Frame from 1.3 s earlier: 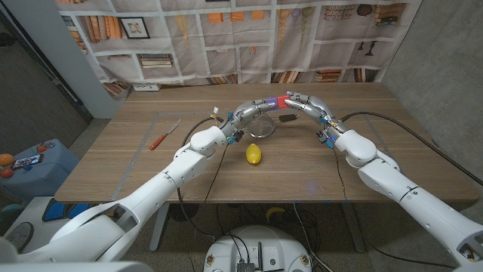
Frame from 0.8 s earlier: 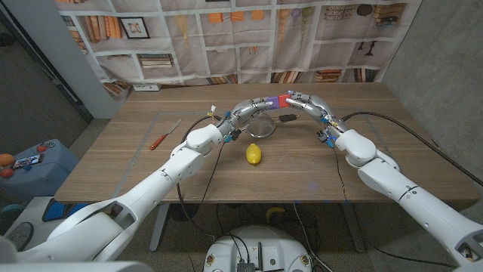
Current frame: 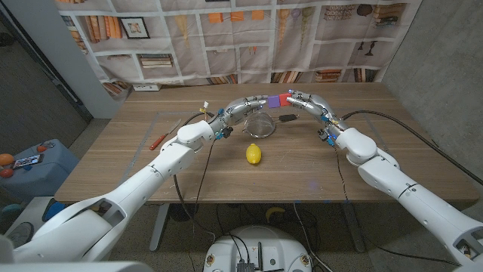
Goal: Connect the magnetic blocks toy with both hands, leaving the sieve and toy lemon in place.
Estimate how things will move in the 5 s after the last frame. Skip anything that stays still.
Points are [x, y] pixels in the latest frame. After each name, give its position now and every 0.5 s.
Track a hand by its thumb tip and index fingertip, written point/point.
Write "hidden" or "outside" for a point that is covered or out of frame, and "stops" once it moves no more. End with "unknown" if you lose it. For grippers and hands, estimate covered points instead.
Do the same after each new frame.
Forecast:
purple magnetic block: [274, 101] [276, 102] [279, 104] [282, 108] [287, 113] [290, 117] [293, 121] [295, 126] [296, 130] [297, 134] [297, 136]
red magnetic block: [285, 100] [287, 100] [291, 101] [293, 104] [297, 107] [299, 110] [300, 113] [300, 117] [300, 121] [300, 125] [299, 127]
left robot hand: [266, 102]/[267, 97] [256, 102]/[258, 93] [244, 102]/[249, 91] [233, 99]/[237, 87] [224, 97]/[228, 85] [218, 98]/[221, 85] [215, 101]/[218, 87] [213, 104]/[216, 89] stops
right robot hand: [287, 99]/[291, 92] [288, 99]/[293, 93] [291, 100]/[297, 94] [293, 104]/[299, 96] [296, 107]/[303, 100] [297, 110]/[305, 103] [298, 114]/[306, 105] [299, 119]/[305, 108] [298, 124]/[303, 113] [298, 128]/[303, 116] [297, 130]/[302, 118]

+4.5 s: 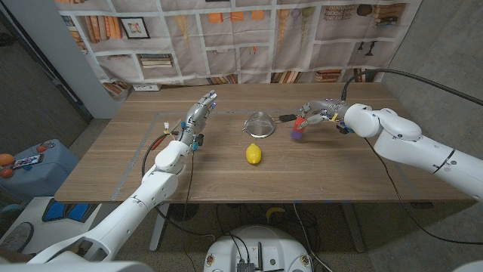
right robot hand: [298, 128]/[303, 116] [297, 130]/[302, 118] [297, 131]/[301, 120] [296, 133]/[301, 121] [296, 134]/[300, 122] [295, 135]/[298, 122] [294, 135]/[296, 123] [292, 135]/[295, 122] [291, 132]/[294, 119] [289, 129]/[293, 115] [289, 119]/[295, 109]

